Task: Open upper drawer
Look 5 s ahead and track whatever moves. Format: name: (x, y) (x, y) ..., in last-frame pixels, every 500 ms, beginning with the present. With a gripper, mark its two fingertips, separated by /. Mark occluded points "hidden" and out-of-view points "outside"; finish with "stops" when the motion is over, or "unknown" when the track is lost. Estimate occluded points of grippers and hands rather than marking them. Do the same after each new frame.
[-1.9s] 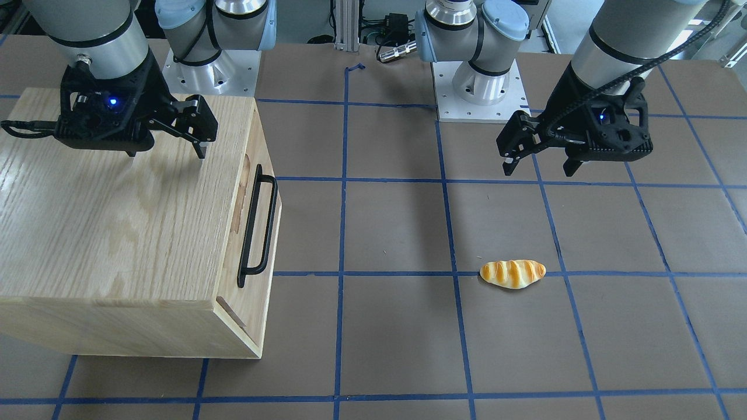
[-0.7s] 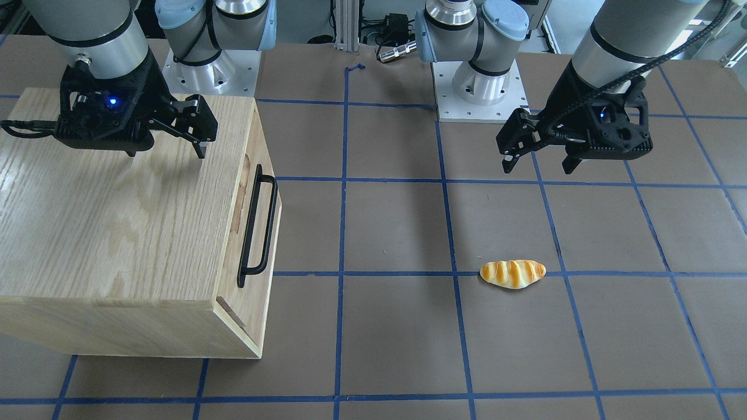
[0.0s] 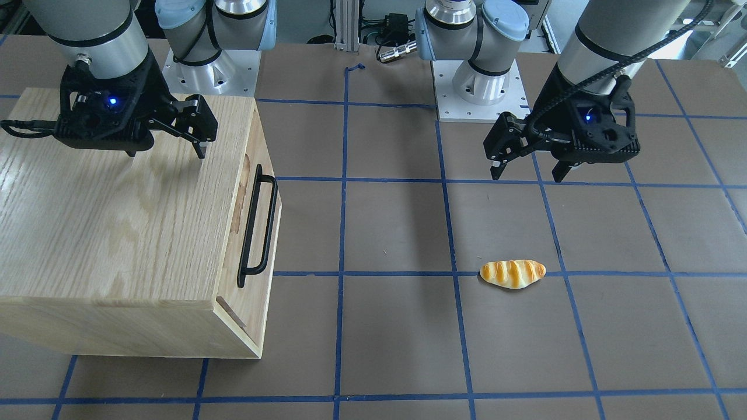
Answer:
robot's left gripper: (552, 178)/(496, 176) (488, 196)/(432, 192) (408, 208)/(353, 201) (357, 216)/(303, 207) (330, 217)/(277, 206) (322, 222)/(269, 210) (319, 227)/(267, 216) (319, 233)/(267, 221) (327, 237)/(274, 225) (332, 238)/(279, 226) (343, 239)/(289, 229)

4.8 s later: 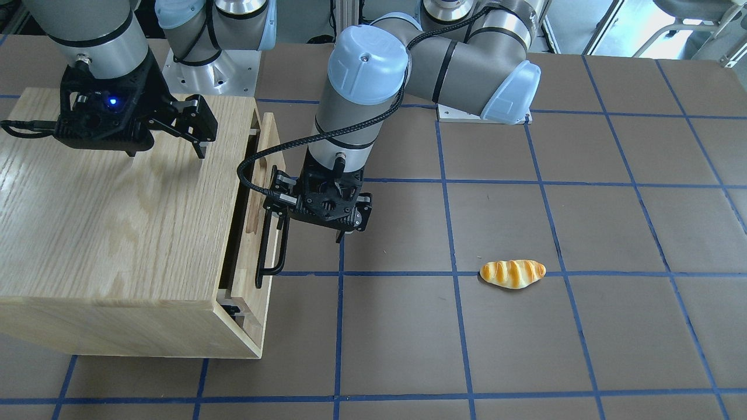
wooden upper drawer with black handle: (252, 219) (258, 219) (263, 219) (268, 219) (273, 220) (278, 220) (282, 220) stops
robot's left gripper: (337, 239)/(284, 227) (352, 240)/(298, 230) (360, 238)/(306, 229) (370, 239)/(317, 230) (379, 241)/(325, 232) (388, 243)/(335, 233) (401, 245)/(347, 235) (413, 245)/(360, 235) (419, 246)/(365, 235) (410, 246)/(356, 235) (406, 249)/(354, 238)

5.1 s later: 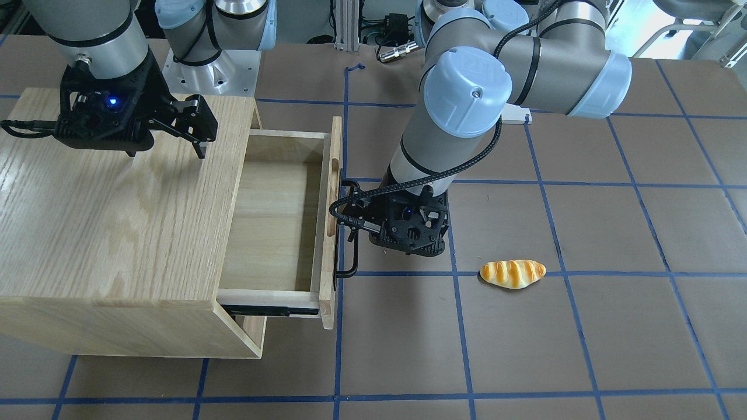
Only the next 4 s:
robot's left gripper: (407, 249)/(354, 238) (410, 252)/(357, 240) (416, 254)/(363, 242) (426, 256)/(373, 245) (435, 244)/(380, 234) (485, 221)/(427, 215) (558, 196)/(500, 199) (571, 179)/(514, 182) (567, 177)/(512, 180)

